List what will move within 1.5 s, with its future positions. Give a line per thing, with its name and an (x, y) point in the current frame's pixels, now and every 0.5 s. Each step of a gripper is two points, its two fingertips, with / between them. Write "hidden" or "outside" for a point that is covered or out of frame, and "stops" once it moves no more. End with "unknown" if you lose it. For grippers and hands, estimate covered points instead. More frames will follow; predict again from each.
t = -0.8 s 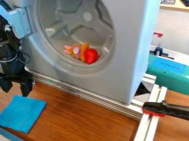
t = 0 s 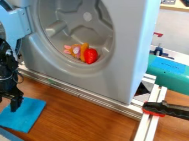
blue cloth: (21, 114) (21, 114) (54, 121) (83, 122)
black robot gripper: (0, 104)/(13, 112) (0, 112)/(13, 118) (31, 123)/(47, 128) (59, 125)/(76, 128)

